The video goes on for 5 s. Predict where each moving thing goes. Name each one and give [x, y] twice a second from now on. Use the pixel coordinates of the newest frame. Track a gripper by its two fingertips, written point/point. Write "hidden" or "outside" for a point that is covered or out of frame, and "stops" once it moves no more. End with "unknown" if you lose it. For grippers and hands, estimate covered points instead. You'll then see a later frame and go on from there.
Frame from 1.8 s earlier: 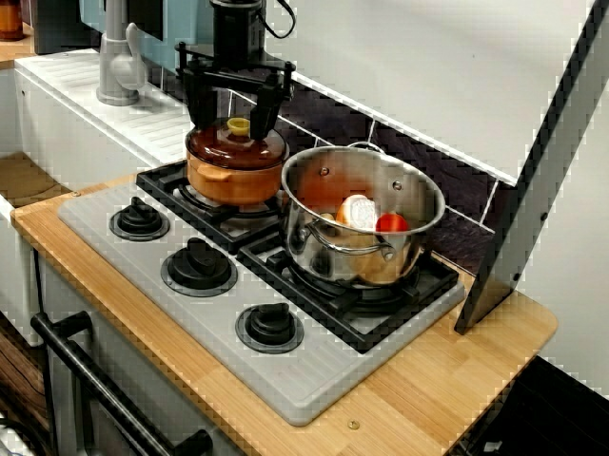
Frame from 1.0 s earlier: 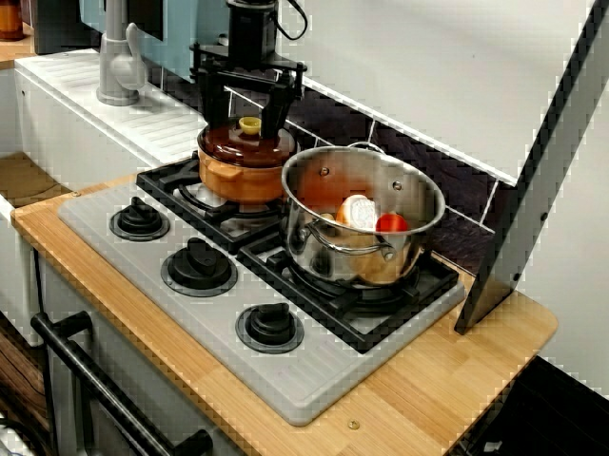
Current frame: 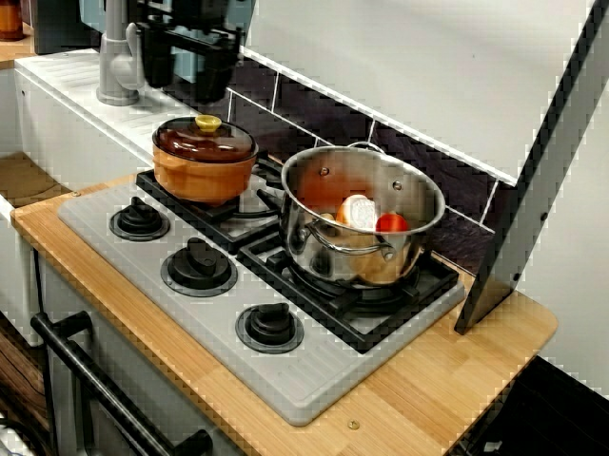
orange pot: [204, 167] [204, 167] [204, 167] [207, 169] [217, 176] [217, 176] [217, 176] [217, 176] [218, 176] [212, 173] [200, 168]
tinted lid with yellow knob: [206, 139] [206, 139] [206, 139] [208, 141] [219, 150] [219, 150] [219, 150] [219, 150] [219, 150] [213, 147] [201, 143]
black robot gripper: [160, 86]/[207, 102] [126, 56]/[174, 64] [160, 81]/[208, 87] [201, 112]/[248, 117] [209, 127]/[257, 137] [187, 115]/[234, 128] [180, 112]/[226, 125] [191, 121]/[238, 133] [205, 132]/[252, 144] [189, 125]/[235, 141] [143, 79]/[189, 91]

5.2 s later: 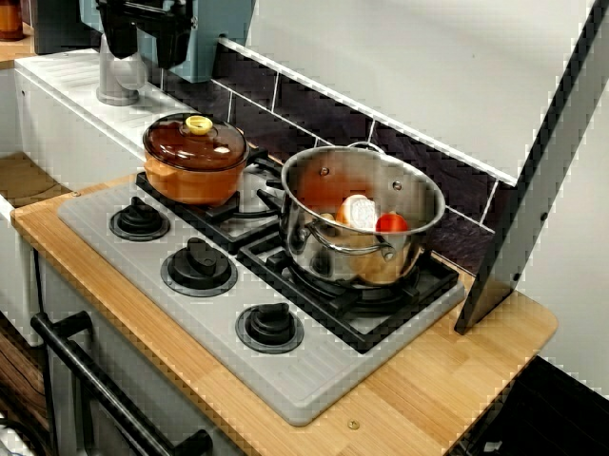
black robot gripper: [123, 57]/[168, 67] [132, 61]/[178, 68] [168, 93]/[217, 98] [202, 105]/[249, 111] [230, 106]/[277, 113] [242, 121]/[279, 127] [251, 134]/[269, 136] [247, 135]/[257, 137] [233, 130]/[244, 132] [218, 120]/[229, 122] [197, 91]/[207, 93]

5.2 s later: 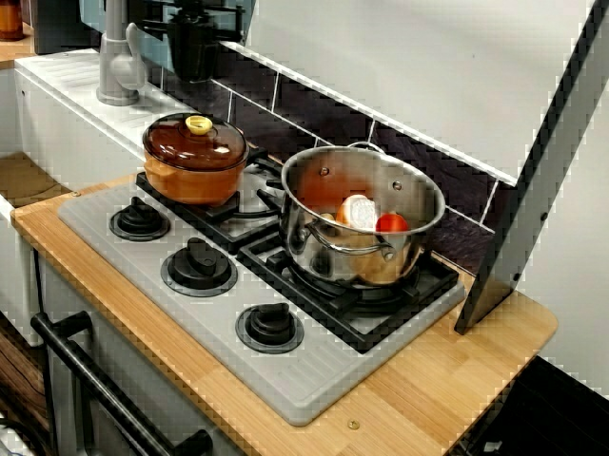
orange pot: [195, 166] [195, 166] [195, 166] [195, 166] [195, 166] [195, 166] [190, 165] [178, 160] [114, 175] [64, 201] [63, 207]
tinted lid with yellow knob: [196, 142] [196, 142] [196, 142] [196, 142] [196, 142] [196, 142] [191, 139] [179, 134] [96, 161] [23, 186] [14, 178]
black robot gripper: [188, 80]/[198, 81] [198, 107]/[208, 107] [207, 111]/[217, 111] [213, 115]/[224, 115] [217, 124]/[227, 124] [220, 134]/[231, 134] [215, 138]/[227, 138] [199, 131]/[211, 131] [181, 104]/[192, 104] [178, 97]/[188, 97] [173, 99]/[183, 99]

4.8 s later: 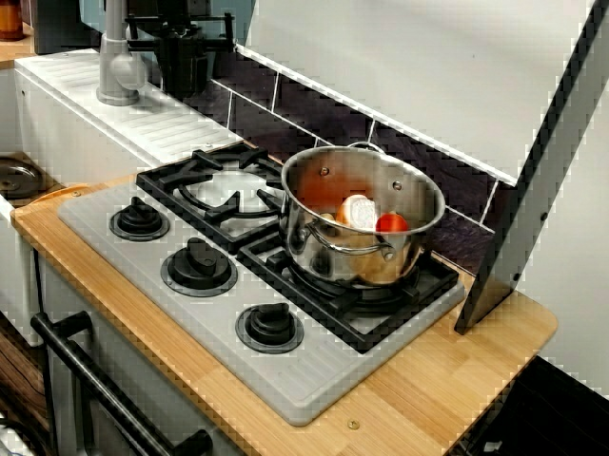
black robot gripper: [178, 97]/[188, 97] [164, 102]/[175, 102] [135, 103]/[145, 103] [109, 105]/[118, 105] [83, 107]/[92, 107] [69, 113]/[79, 113] [65, 123]/[73, 123] [66, 123]/[74, 123] [58, 121]/[75, 122] [53, 118]/[88, 120] [54, 113]/[103, 115]

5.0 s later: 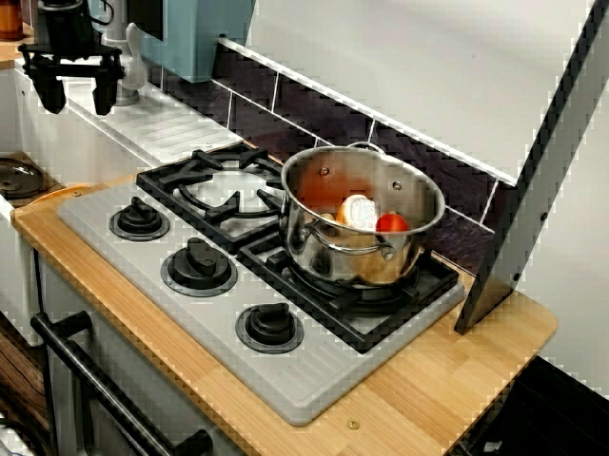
black robot gripper: [54, 113]/[103, 115] [77, 107]/[123, 112] [96, 92]/[138, 100] [122, 88]/[160, 96] [153, 91]/[191, 102] [185, 92]/[222, 106] [205, 97]/[244, 111] [222, 100]/[262, 113] [234, 105]/[277, 117] [249, 114]/[295, 126] [265, 123]/[312, 135]

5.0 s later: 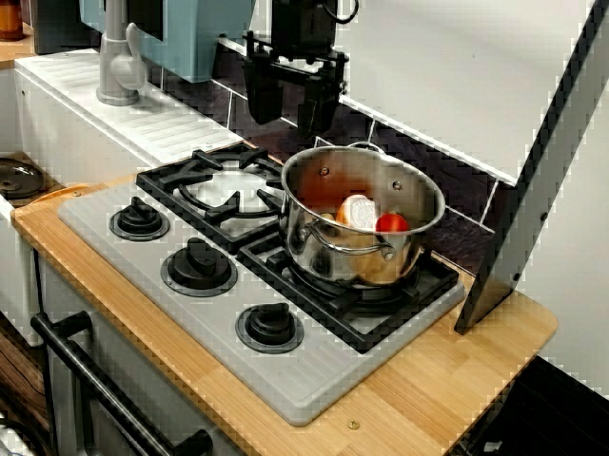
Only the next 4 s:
black robot gripper: [265, 123]/[312, 135] [285, 135]/[333, 149] [308, 157]/[357, 175] [324, 181]/[376, 204] [327, 204]/[379, 227] [327, 208]/[377, 233] [325, 213]/[375, 237] [329, 216]/[377, 238] [334, 219]/[376, 237]

